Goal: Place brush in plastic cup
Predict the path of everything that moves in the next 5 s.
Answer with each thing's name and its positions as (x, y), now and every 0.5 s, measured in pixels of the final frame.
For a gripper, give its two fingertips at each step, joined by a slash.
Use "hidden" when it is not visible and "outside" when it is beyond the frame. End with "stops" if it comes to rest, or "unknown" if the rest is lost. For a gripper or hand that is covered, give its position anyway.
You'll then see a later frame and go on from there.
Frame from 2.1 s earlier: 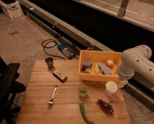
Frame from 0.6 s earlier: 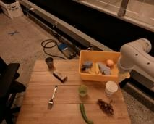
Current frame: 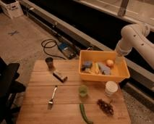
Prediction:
robot's right gripper: (116, 65)/(114, 52) (105, 66)/(103, 53) (105, 66)/(103, 54) (103, 67)/(102, 55) (98, 70)/(97, 57) (94, 72)/(93, 61) (91, 76)/(90, 65) (91, 79)/(89, 68) (91, 79)/(89, 68) (90, 79)/(89, 69) (93, 78)/(92, 68)

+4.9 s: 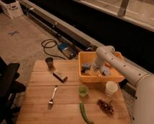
white dish brush with black bristles: (93, 73) (93, 73) (93, 73) (93, 73) (93, 73) (93, 73) (93, 73) (94, 70) (96, 67) (98, 68) (100, 72)
robot's right gripper: (92, 78)/(91, 68) (93, 78)/(93, 68) (92, 80)/(92, 70) (91, 81)/(91, 72) (90, 81)/(90, 72) (90, 79)/(90, 74) (91, 77)/(91, 76) (90, 74)/(91, 73) (91, 68)/(91, 67) (94, 64)/(94, 64) (97, 68)/(97, 67)

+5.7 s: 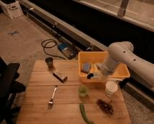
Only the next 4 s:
white dish brush with black bristles: (104, 78) (102, 81) (101, 83) (98, 84) (93, 85) (92, 86) (92, 87) (93, 90) (95, 92)
white paper cup: (111, 88) (111, 88) (111, 88) (111, 88) (111, 88) (110, 88) (108, 89) (104, 90) (106, 91)
robot's right gripper: (99, 79)/(99, 78) (97, 84)/(97, 83) (97, 84)/(97, 83) (93, 85)/(93, 84) (89, 87)/(89, 86) (89, 90)/(88, 85) (90, 94)/(87, 82) (92, 94)/(89, 81) (95, 91)/(93, 78)

